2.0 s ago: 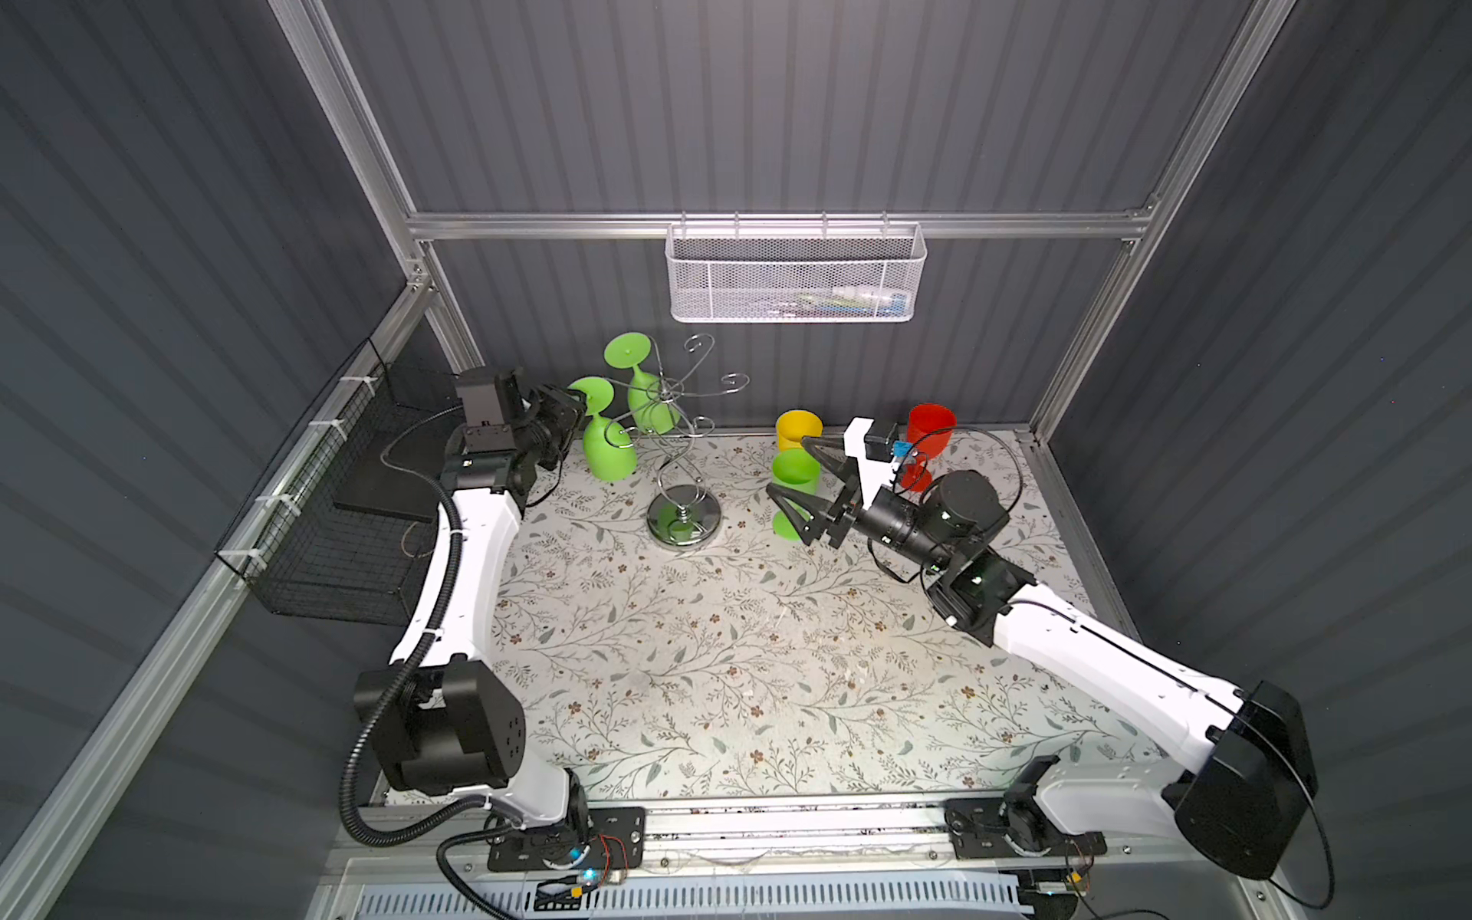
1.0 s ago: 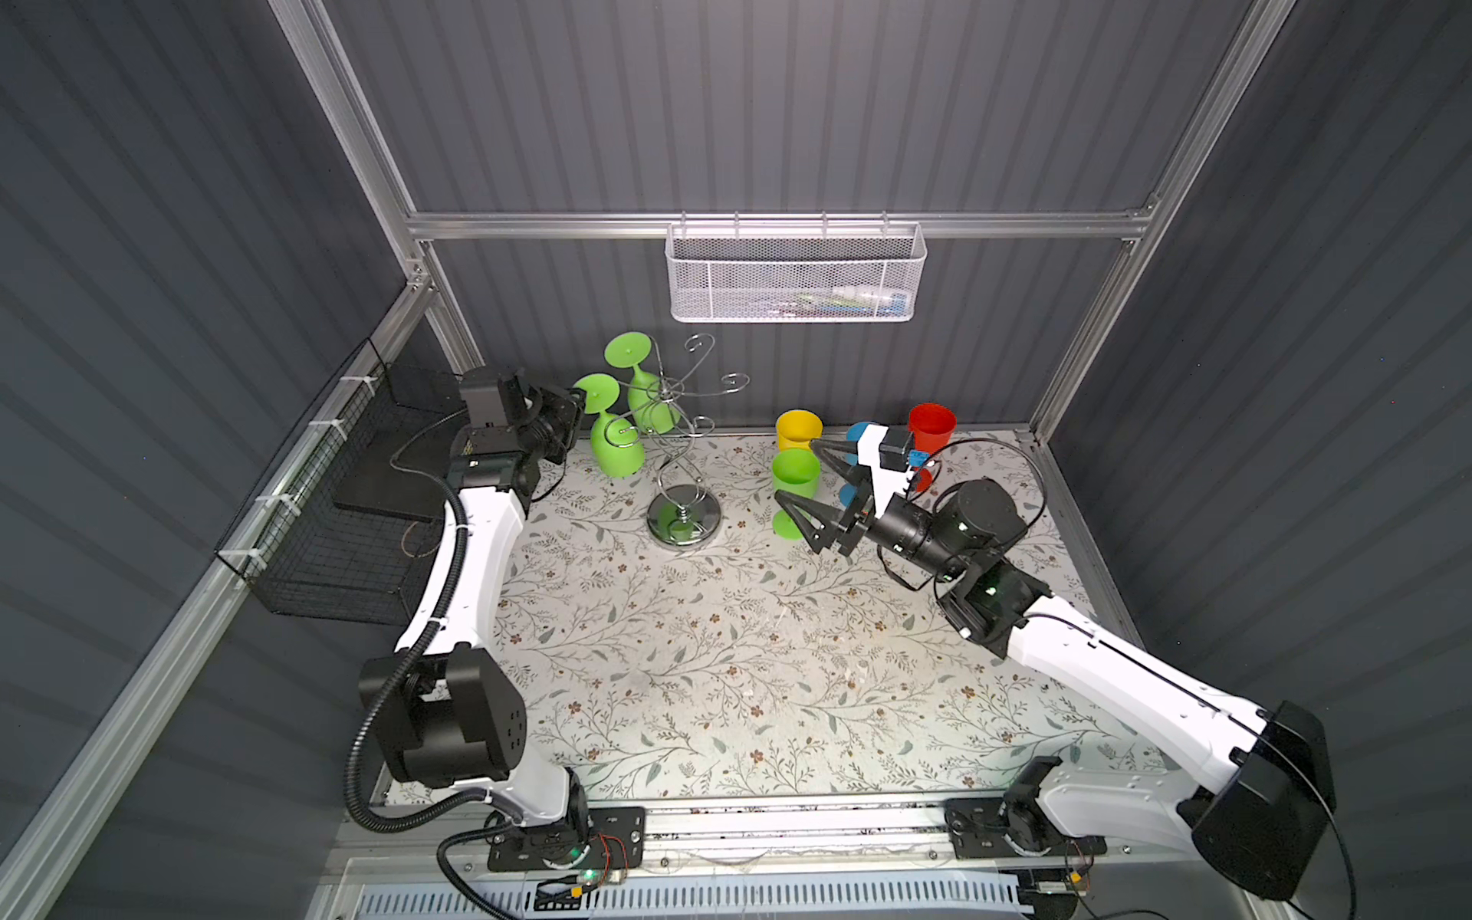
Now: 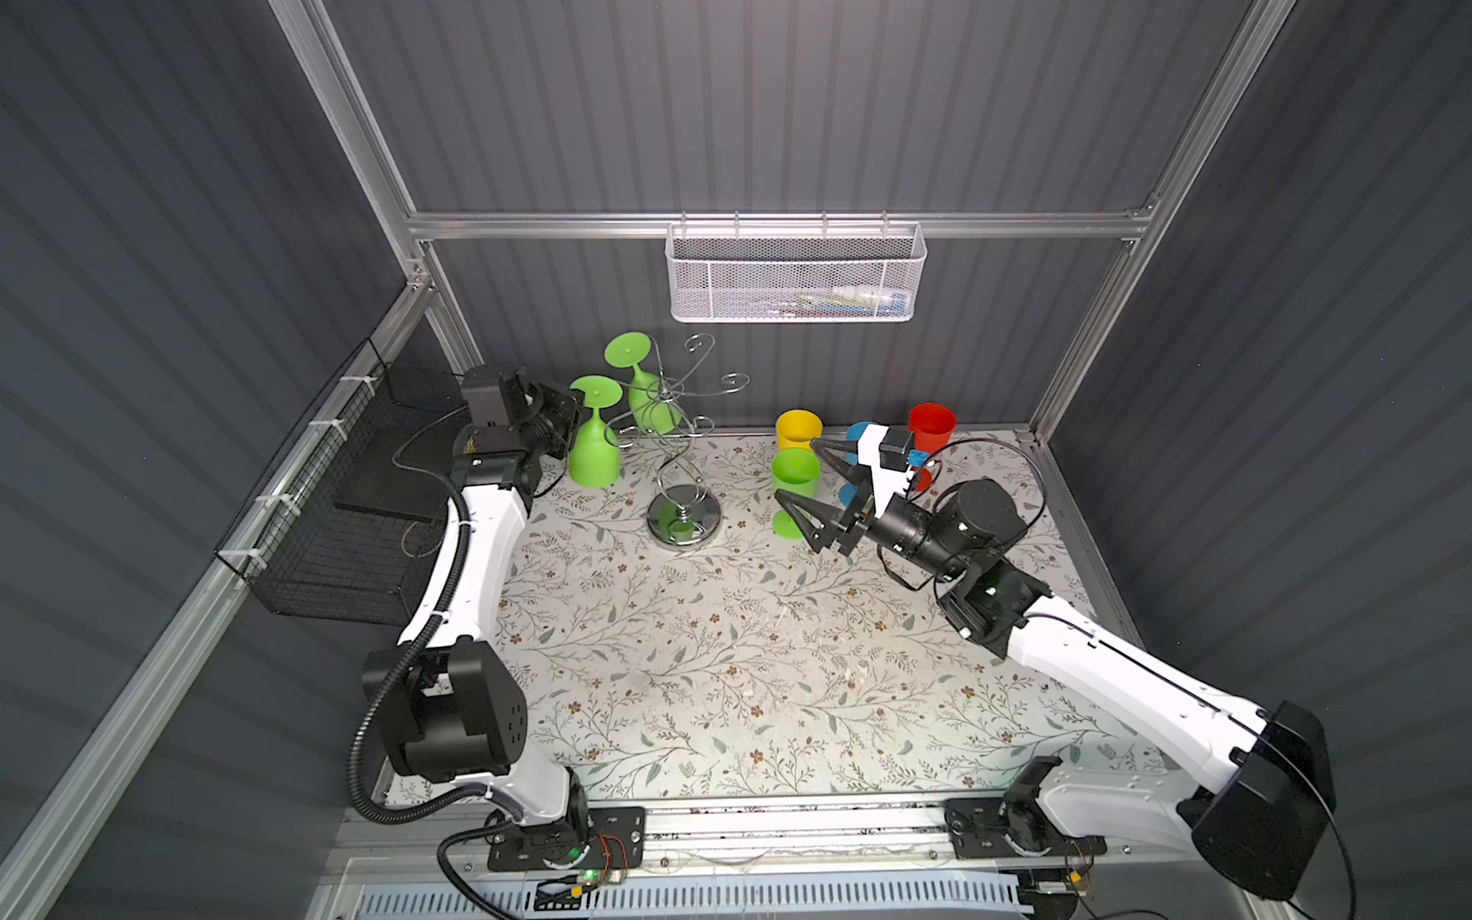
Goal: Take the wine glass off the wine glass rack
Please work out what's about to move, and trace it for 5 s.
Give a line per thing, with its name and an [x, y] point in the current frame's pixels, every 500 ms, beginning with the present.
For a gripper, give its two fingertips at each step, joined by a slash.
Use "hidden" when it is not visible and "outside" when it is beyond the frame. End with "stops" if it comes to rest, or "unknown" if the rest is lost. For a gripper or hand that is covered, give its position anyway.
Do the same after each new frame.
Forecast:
green wine glass: [596, 435] [589, 430] [582, 430] [575, 428] [589, 419] [616, 419] [607, 425] [592, 435] [576, 449] [584, 472] [660, 501]
robot's left gripper: [581, 392]/[582, 390] [576, 386]/[576, 385] [568, 386]/[568, 385] [565, 385]/[565, 384] [576, 374]/[577, 373] [605, 379]/[606, 378] [597, 385]/[598, 384] [582, 394]/[582, 393] [568, 408]/[569, 408] [585, 435]/[585, 435] [659, 480]/[660, 480]
robot's right gripper: [779, 494]/[810, 445] [779, 495]/[810, 445] [780, 495]/[811, 445] [781, 494]/[812, 444] [784, 494]/[815, 443] [784, 494]/[815, 443] [781, 498]/[810, 447] [777, 503]/[806, 452] [776, 502]/[807, 459] [776, 497]/[810, 469] [799, 485]/[838, 477]

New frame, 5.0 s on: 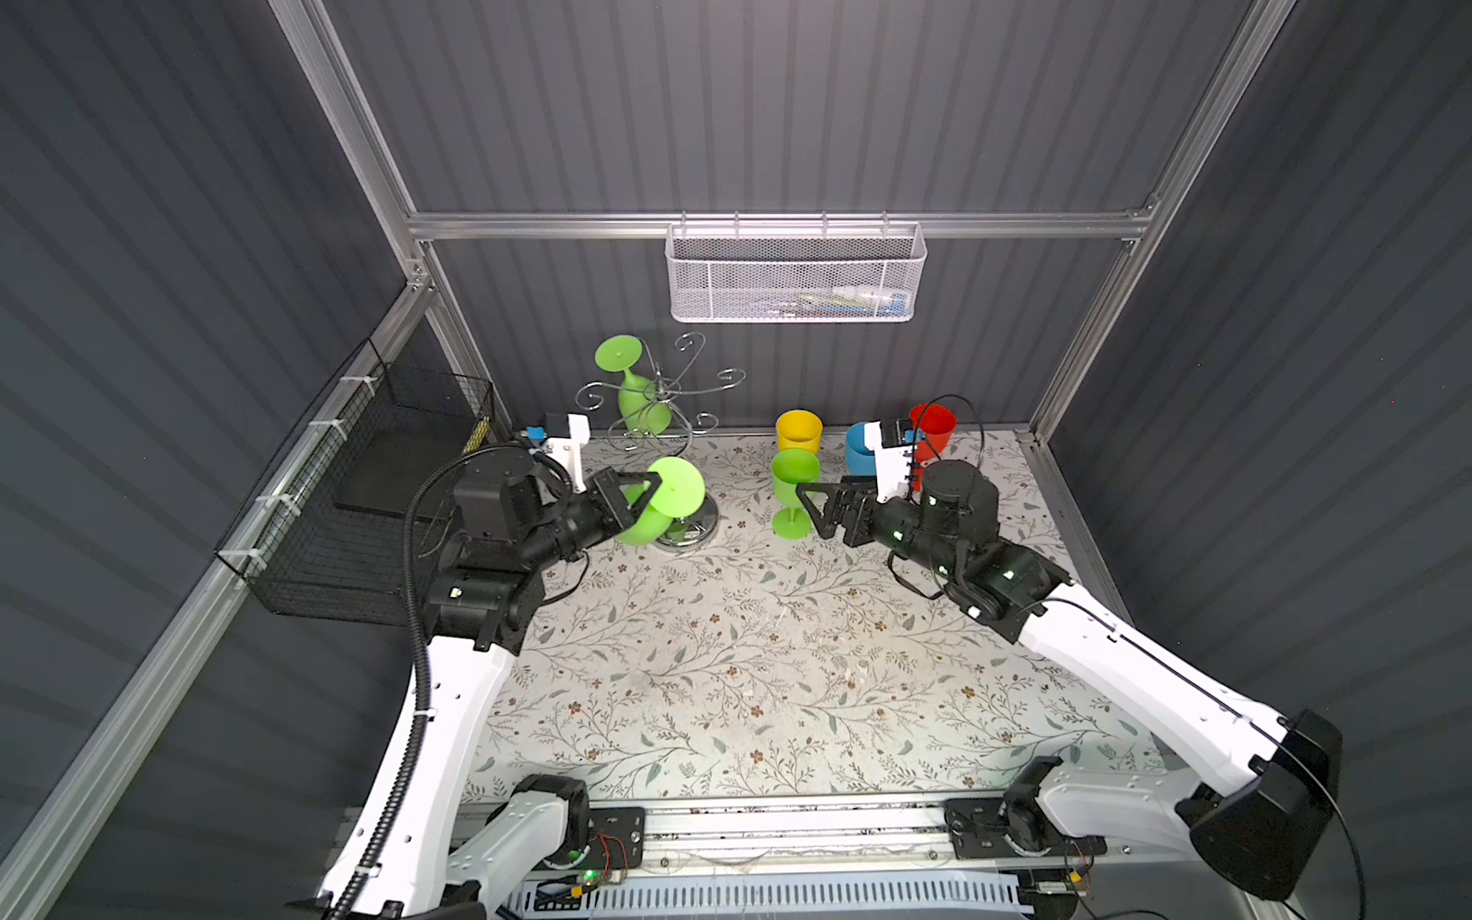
green wine glass: [660, 501] [757, 529] [814, 543] [827, 512] [845, 497] [863, 494] [867, 492] [868, 494] [884, 493] [902, 513] [913, 508]
robot's left gripper: [659, 480]/[660, 480] [762, 526]/[763, 526] [852, 565]/[852, 566] [877, 554]/[877, 554] [897, 560]/[898, 561] [911, 556]/[911, 556] [916, 555]/[917, 555] [902, 539]/[926, 564] [875, 512]/[923, 555] [843, 447]/[893, 474] [858, 470]/[900, 482]
robot's right gripper: [799, 485]/[838, 477] [871, 473]/[905, 489] [913, 500]/[941, 529] [915, 519]/[935, 549] [915, 522]/[930, 548] [914, 526]/[925, 545] [915, 532]/[919, 540] [922, 536]/[922, 537] [938, 525]/[939, 526] [955, 530]/[955, 531] [964, 519]/[964, 519]

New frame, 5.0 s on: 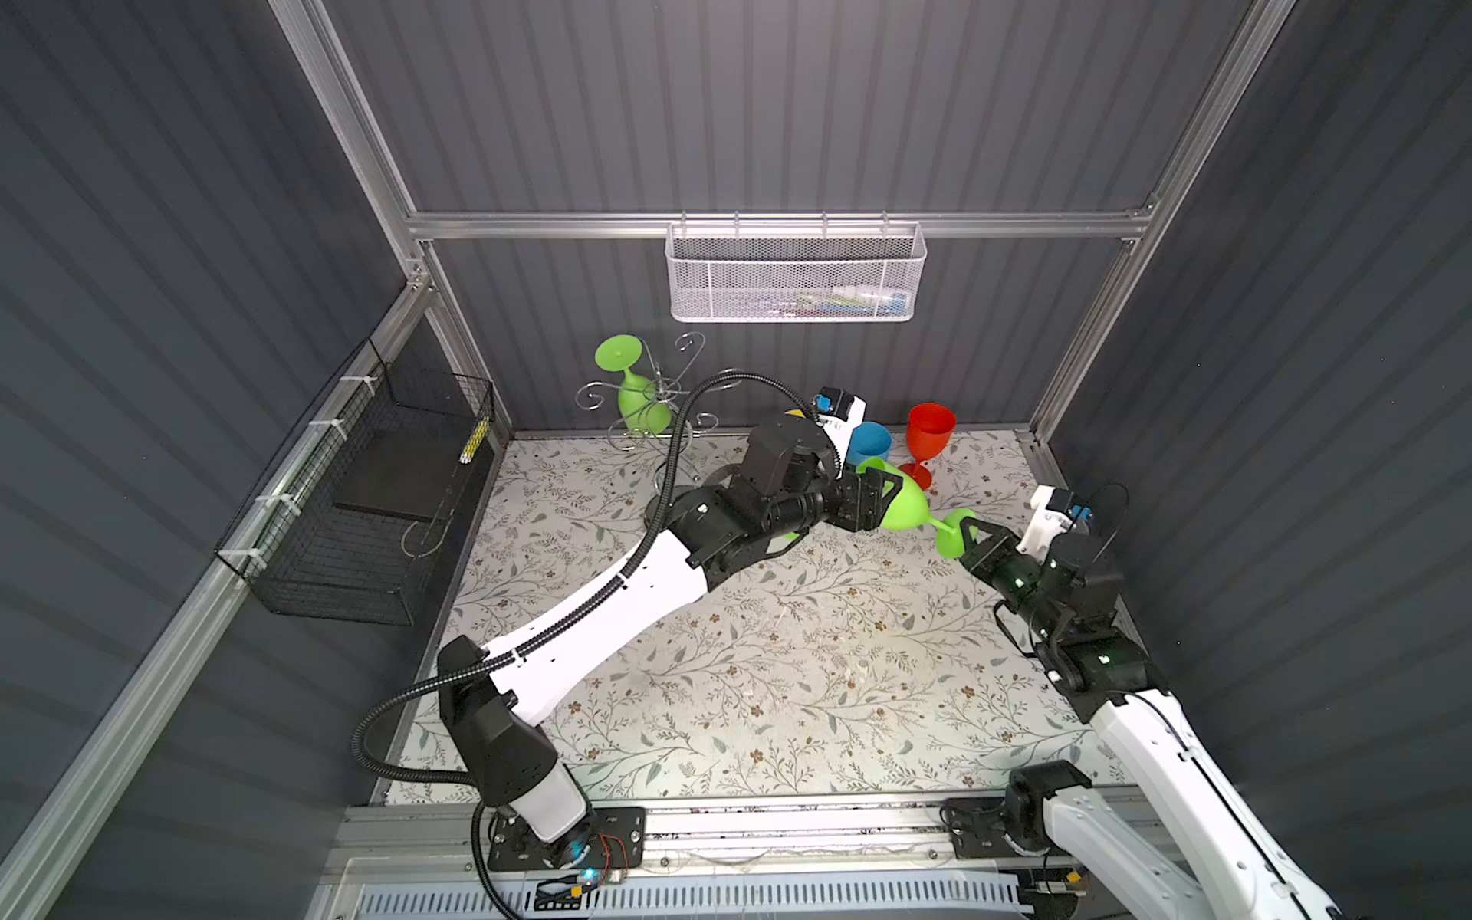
green wine glass: [913, 508] [915, 508] [898, 505] [865, 506] [842, 521] [824, 530] [810, 538] [800, 543] stops
robot's left gripper: [858, 470]/[900, 482] [881, 487]/[904, 493] [905, 491]/[905, 491] [875, 504]/[876, 504] [862, 529]/[863, 529] [842, 539]/[842, 540] [828, 537]/[829, 537] [820, 544]/[821, 544] [810, 532]/[838, 546] [807, 492]/[854, 514] [749, 407]/[805, 421]
robot's right gripper: [964, 519]/[964, 519] [963, 516]/[964, 516] [960, 516]/[962, 518] [958, 510]/[989, 526] [954, 513]/[994, 531] [953, 513]/[993, 531] [949, 513]/[990, 530] [943, 516]/[986, 533] [942, 516]/[984, 532] [942, 515]/[985, 530] [922, 520]/[968, 526]

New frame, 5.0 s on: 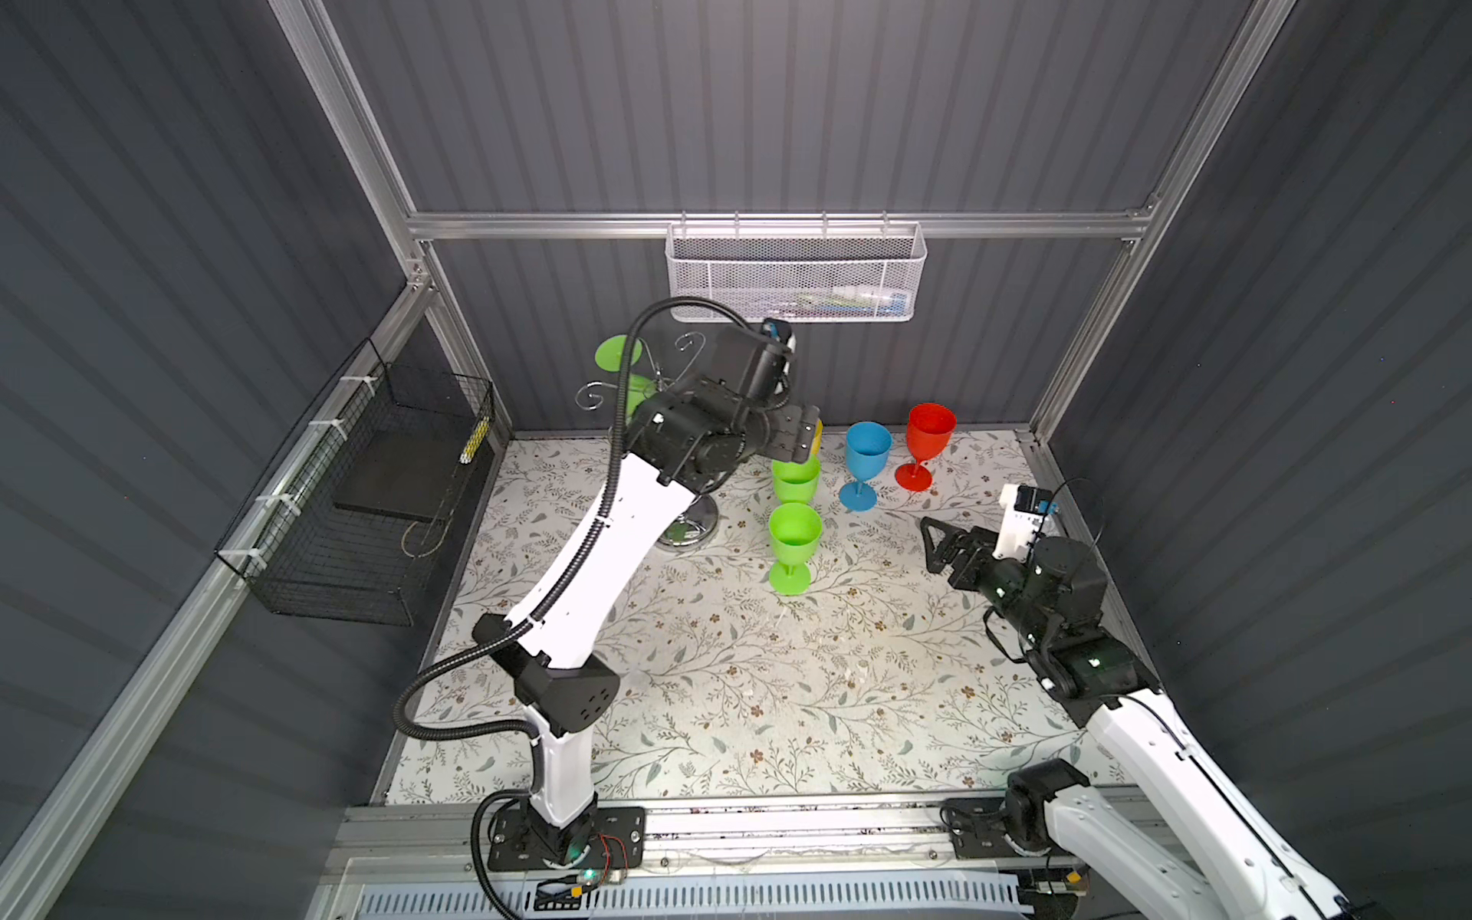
robot's left gripper: [749, 407]/[805, 421] [604, 399]/[660, 389] [552, 416]/[599, 392] [560, 407]/[604, 380] [561, 405]/[604, 376] [563, 404]/[606, 375] [564, 404]/[606, 376] [567, 405]/[609, 377] [586, 392]/[616, 365] [599, 387]/[620, 360] [608, 371]/[616, 357]
robot's right gripper: [922, 520]/[968, 526] [796, 514]/[840, 494] [699, 453]/[743, 431] [691, 421]/[737, 400] [715, 410]/[761, 389] [688, 440]/[727, 409] [688, 429]/[730, 404] [731, 412]/[774, 394] [731, 446]/[768, 417] [747, 485]/[780, 446] [750, 497]/[782, 458]

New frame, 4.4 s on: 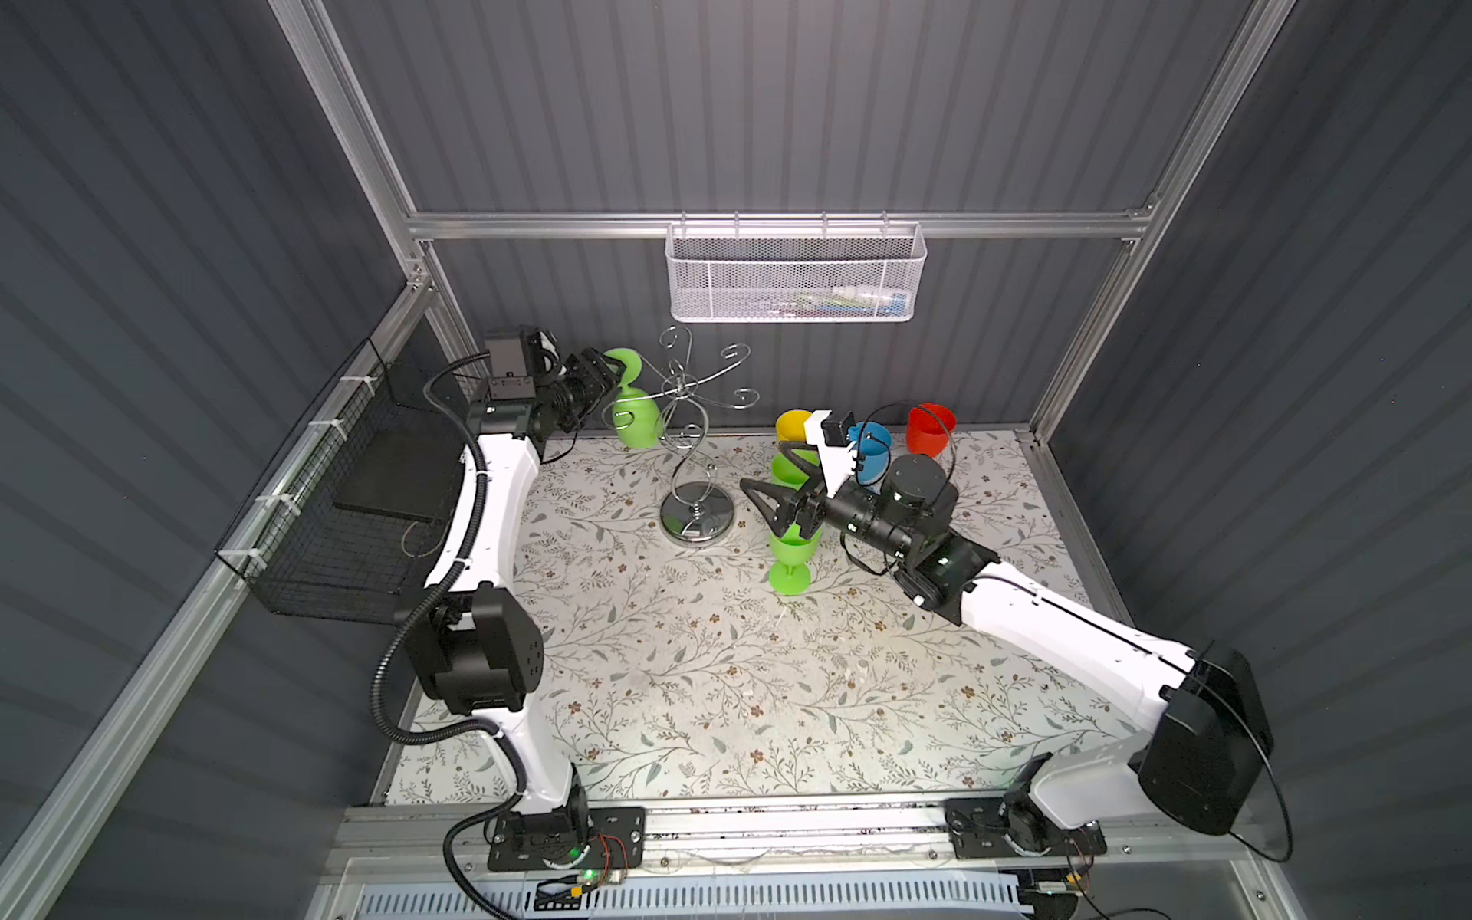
green wine glass: [633, 400] [625, 400] [617, 400] [614, 400] [612, 397] [610, 388] [618, 389] [629, 392] [635, 396] [613, 401] [596, 402]
robot's left gripper: [599, 390]/[621, 363] [605, 372]/[616, 354] [609, 365]/[611, 361] [609, 358]/[609, 358] [606, 357]/[606, 357] [599, 346]/[599, 346] [602, 341]/[602, 341] [618, 342]/[618, 342] [622, 357]/[623, 356] [614, 360]/[614, 360] [581, 371]/[581, 371]
robot's right gripper: [744, 482]/[777, 445] [750, 497]/[782, 457] [750, 501]/[782, 462] [753, 503]/[785, 464] [753, 504]/[784, 465] [752, 510]/[783, 471] [756, 511]/[788, 469] [756, 512]/[788, 470] [762, 515]/[794, 472] stops

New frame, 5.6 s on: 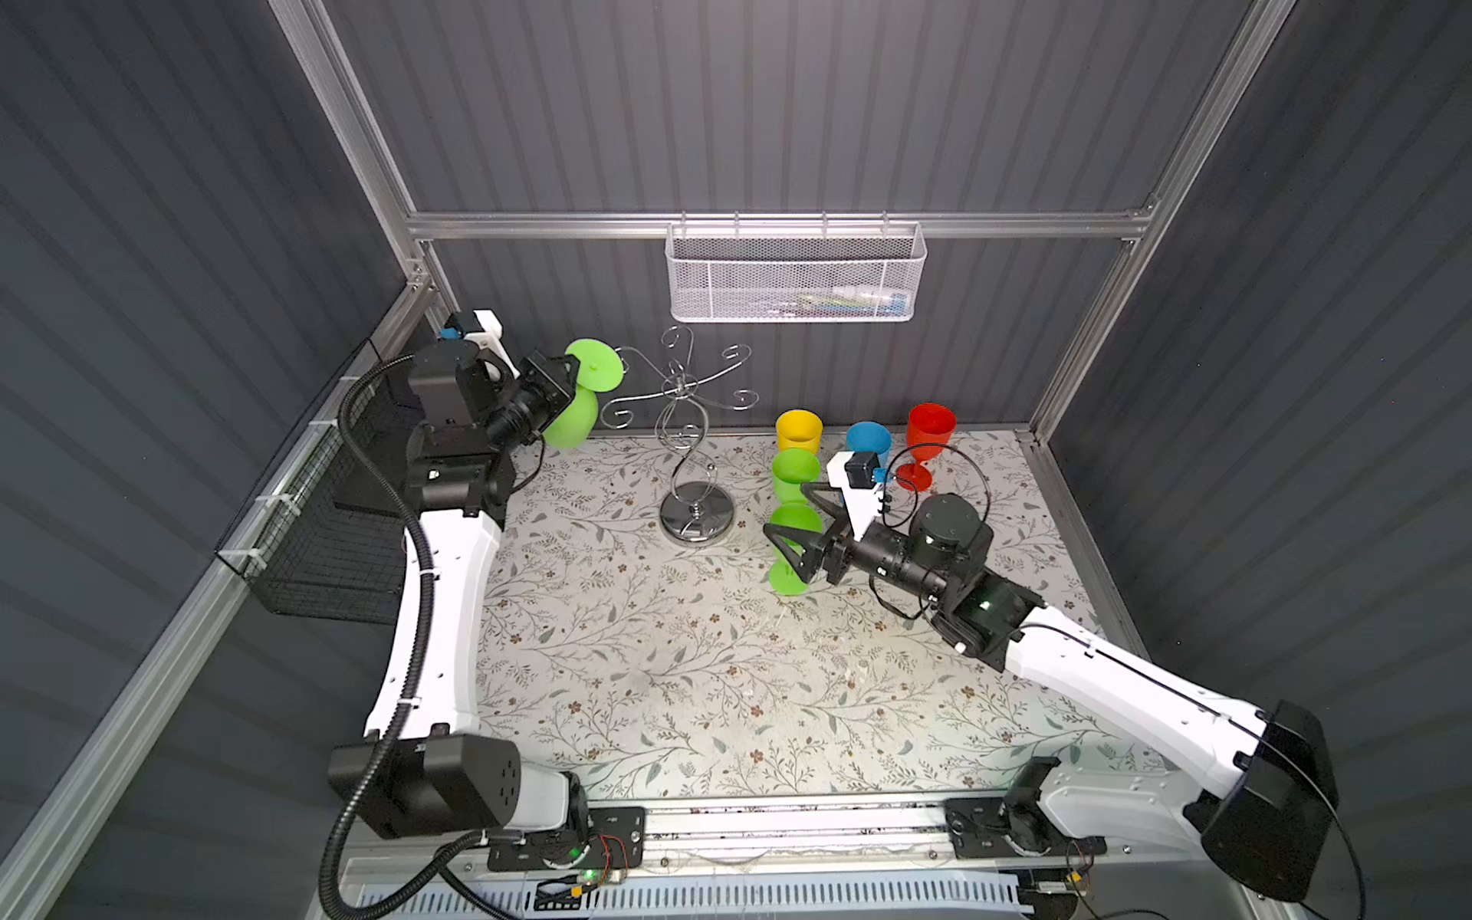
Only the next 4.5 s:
green wine glass: [582, 393] [681, 379] [823, 492] [832, 499] [847, 503] [868, 505] [889, 507] [893, 510] [899, 506] [915, 504]
robot's left gripper: [575, 361]/[576, 361] [674, 367]/[675, 367] [851, 513]/[851, 514] [879, 574]/[879, 574] [909, 571]/[909, 572] [929, 574]/[929, 574] [936, 573]/[936, 574] [940, 574]/[945, 580] [900, 514]/[946, 559] [859, 428]/[910, 458]
robot's right gripper: [766, 526]/[798, 486] [824, 504]/[860, 481] [946, 479]/[981, 495] [957, 517]/[981, 545] [945, 528]/[961, 558] [938, 554]/[950, 576] [939, 556]/[945, 570] [940, 559]/[940, 559] [945, 545]/[945, 546] [954, 528]/[954, 528]

